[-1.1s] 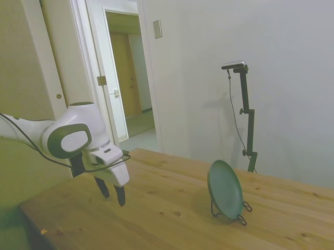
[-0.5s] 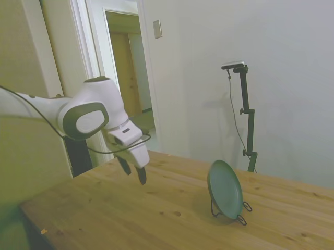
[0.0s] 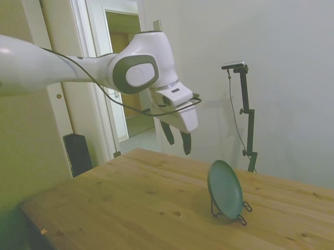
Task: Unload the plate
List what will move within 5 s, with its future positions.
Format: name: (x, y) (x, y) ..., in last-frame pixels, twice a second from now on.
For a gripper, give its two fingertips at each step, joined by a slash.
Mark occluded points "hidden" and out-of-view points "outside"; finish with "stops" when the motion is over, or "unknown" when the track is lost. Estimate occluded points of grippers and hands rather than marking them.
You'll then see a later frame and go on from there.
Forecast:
green plate: (225, 190) (225, 190) (225, 190) (225, 190) (225, 190) (225, 190) (225, 190) (225, 190) (225, 191) (225, 168) (201, 146)
robot gripper: (172, 144)/(187, 155) (187, 147)/(206, 157) (189, 151)/(210, 162) (202, 153)/(225, 166) (200, 157)/(221, 172) (198, 160)/(216, 175) (201, 166)/(214, 176) (205, 169)/(210, 175) (207, 169)/(209, 171) (206, 147)/(207, 149) (182, 127)/(183, 129)

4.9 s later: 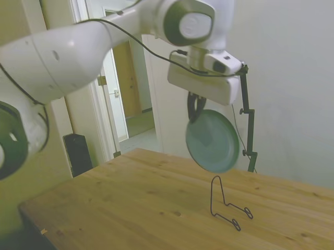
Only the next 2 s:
green plate: (212, 141) (157, 166) (169, 205) (171, 207) (173, 210)
robot gripper: (191, 121)/(193, 123) (145, 150)/(147, 152) (160, 190)/(161, 191) (162, 191)/(164, 193) (162, 192)/(164, 194)

